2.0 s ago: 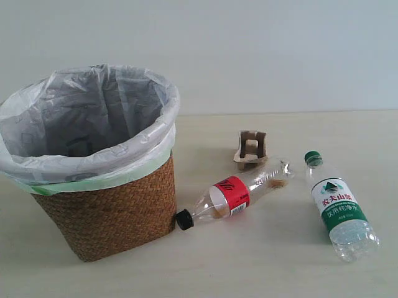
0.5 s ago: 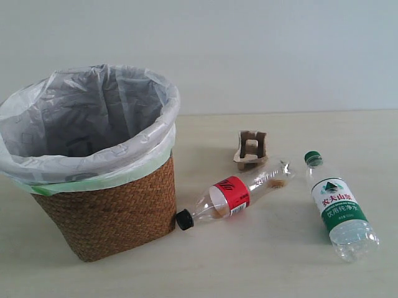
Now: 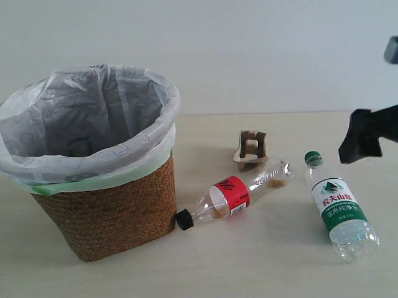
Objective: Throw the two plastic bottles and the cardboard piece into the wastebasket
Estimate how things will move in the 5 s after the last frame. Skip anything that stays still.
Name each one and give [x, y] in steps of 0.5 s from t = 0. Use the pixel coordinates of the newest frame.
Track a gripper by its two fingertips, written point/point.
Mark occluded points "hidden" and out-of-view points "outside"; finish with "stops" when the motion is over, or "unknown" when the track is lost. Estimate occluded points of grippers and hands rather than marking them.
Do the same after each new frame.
green-label water bottle: [340, 207] [343, 203] [346, 199] [349, 194] [383, 89] [391, 43] [240, 81] [82, 131] [102, 144] [95, 145] [90, 145]
robot's right gripper: [344, 157]/outside [312, 205]/[368, 198] [315, 224]/[364, 215] [329, 210]/[360, 205] [349, 94]/[390, 86] outside [170, 25]/[208, 44] outside/[152, 35] [200, 90]/[261, 76] [278, 191]/[291, 152] [254, 211]/[251, 169]

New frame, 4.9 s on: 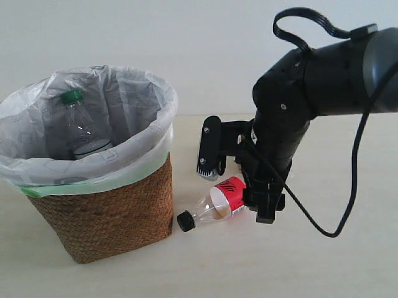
red-label cola bottle: [239, 194] [238, 194] [238, 196] [244, 196] [325, 152] [323, 77] [304, 77] [189, 87] [113, 126] [109, 158] [109, 158]
robot's right gripper: [255, 205]/[256, 164] [235, 212]/[225, 170] [215, 223]/[205, 191] [226, 224]/[217, 192] [274, 160]/[287, 128] [285, 47]/[325, 37] [349, 36]/[396, 23] outside outside [226, 45]/[299, 40] [216, 134]/[263, 146]

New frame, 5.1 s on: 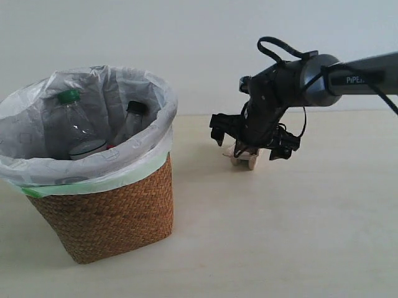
brown cardboard piece: [246, 149] [259, 153] [309, 117] [358, 81] [269, 52] [134, 9] hidden hidden hidden hidden hidden
robot's right gripper: [223, 143]/[269, 156] [247, 156]/[270, 162] [273, 147]/[296, 147] [368, 60]/outside [233, 81]/[260, 88] outside/[148, 9] [175, 57]/[202, 60] [265, 84]/[265, 84] [367, 55]/[367, 55] outside outside

